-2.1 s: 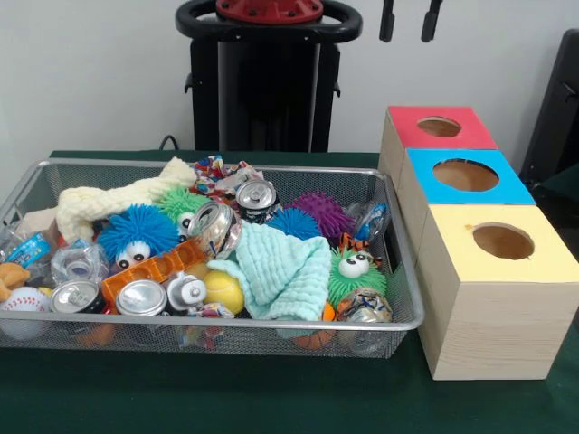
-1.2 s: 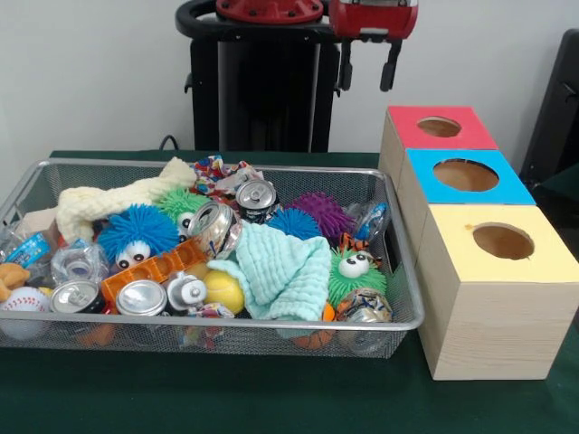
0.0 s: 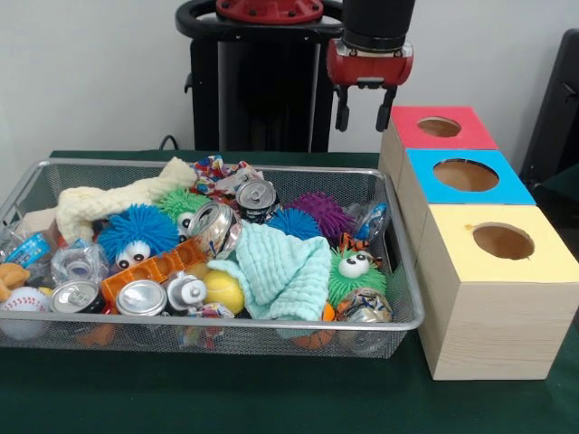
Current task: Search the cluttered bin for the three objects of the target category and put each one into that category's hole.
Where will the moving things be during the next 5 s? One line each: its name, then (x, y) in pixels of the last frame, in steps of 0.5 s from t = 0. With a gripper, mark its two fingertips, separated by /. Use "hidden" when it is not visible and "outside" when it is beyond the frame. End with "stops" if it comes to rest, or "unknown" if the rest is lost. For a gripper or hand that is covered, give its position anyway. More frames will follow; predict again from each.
gripper: (373, 128)/(344, 129) (379, 147)/(349, 147) (378, 161)/(348, 162) (376, 169)/(346, 170) (375, 176)/(346, 177) (372, 189)/(341, 189) (366, 207)/(334, 204) (368, 213)/(336, 206) (365, 206)/(334, 196) (353, 205)/(324, 194) (347, 206)/(318, 195)

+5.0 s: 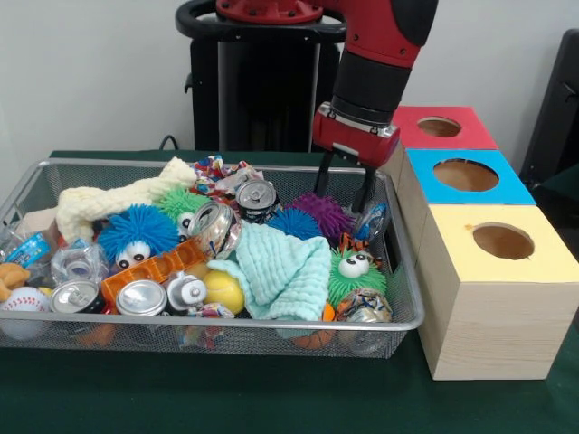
gripper: (347, 206)/(318, 195) (351, 209)/(323, 197) (365, 206)/(337, 195) (362, 206)/(334, 195) (352, 211)/(325, 200) (342, 217)/(315, 208) (341, 202)/(314, 196) (367, 196)/(339, 192) (369, 191)/(342, 188) (370, 194)/(343, 192) (371, 195)/(343, 193)

